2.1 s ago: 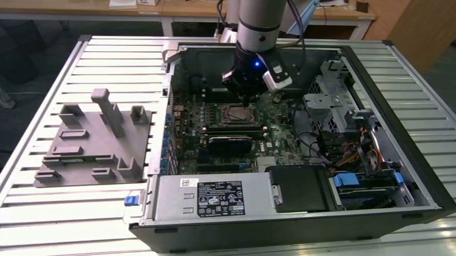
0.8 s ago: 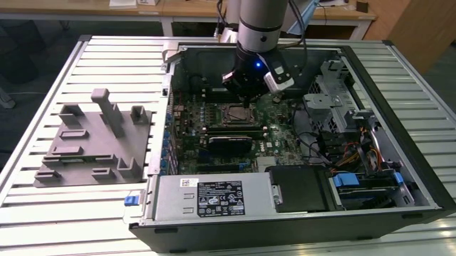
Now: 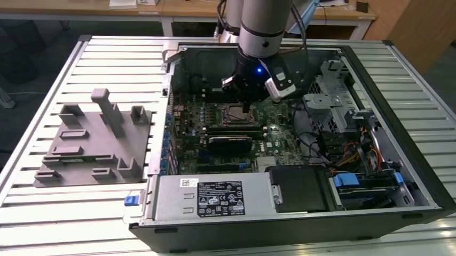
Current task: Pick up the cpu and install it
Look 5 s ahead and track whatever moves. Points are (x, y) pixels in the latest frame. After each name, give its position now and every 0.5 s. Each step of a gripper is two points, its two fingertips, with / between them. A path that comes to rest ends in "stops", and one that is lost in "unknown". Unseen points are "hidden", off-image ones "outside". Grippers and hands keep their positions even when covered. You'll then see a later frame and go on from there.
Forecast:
gripper: (245, 113)/(244, 113) (244, 115)/(244, 115) (243, 117)/(243, 117) (240, 119)/(240, 119) (239, 120)/(239, 120) (238, 121)/(238, 121) (238, 122)/(237, 122) (238, 122)/(237, 122) (236, 123)/(236, 123) stops

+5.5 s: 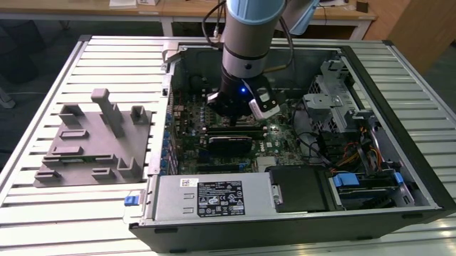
gripper: (232, 126)/(232, 126) (231, 127)/(231, 127) (231, 127)/(231, 127) (230, 128)/(229, 128) (228, 128)/(228, 128) (227, 129)/(227, 129) (226, 128)/(226, 128) (224, 127)/(224, 127) stops

